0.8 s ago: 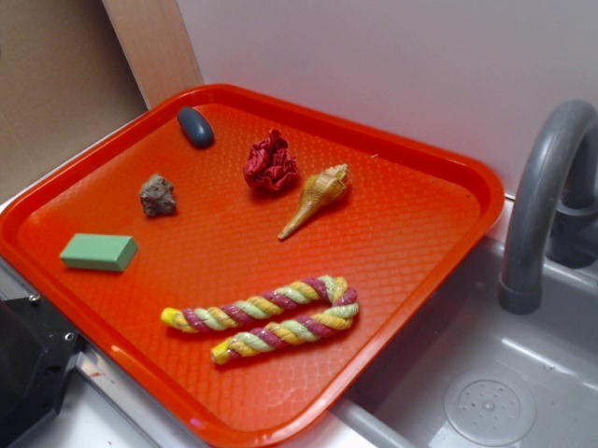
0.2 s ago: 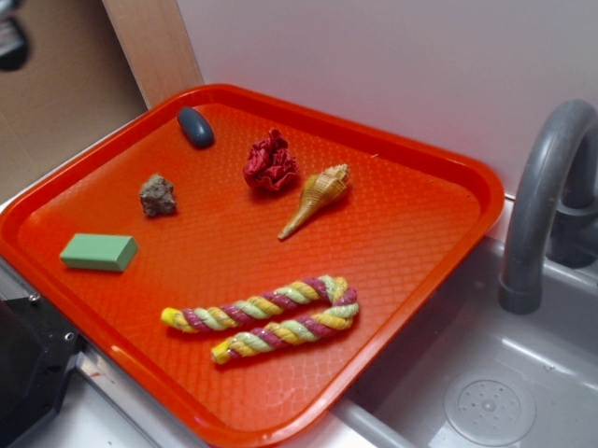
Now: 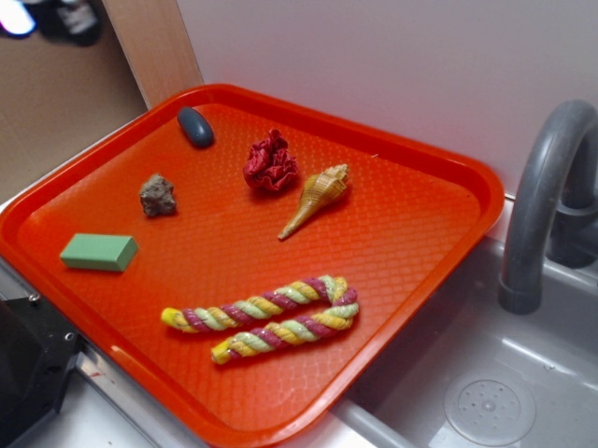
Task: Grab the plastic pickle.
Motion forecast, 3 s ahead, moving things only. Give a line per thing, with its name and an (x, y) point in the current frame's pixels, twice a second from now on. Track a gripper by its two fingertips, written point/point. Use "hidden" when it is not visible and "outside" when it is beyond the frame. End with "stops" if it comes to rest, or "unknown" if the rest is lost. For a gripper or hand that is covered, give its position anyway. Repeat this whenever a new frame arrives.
dark green plastic pickle: (195, 127) (195, 127) (195, 127) (195, 127) (197, 129) (196, 135) (188, 147)
black robot gripper: (21, 35)/(73, 40) (83, 30)/(143, 23) (140, 81)/(195, 74) (173, 122)/(224, 119) (180, 132)/(226, 134) (180, 140)/(220, 150) (168, 147)/(206, 171)

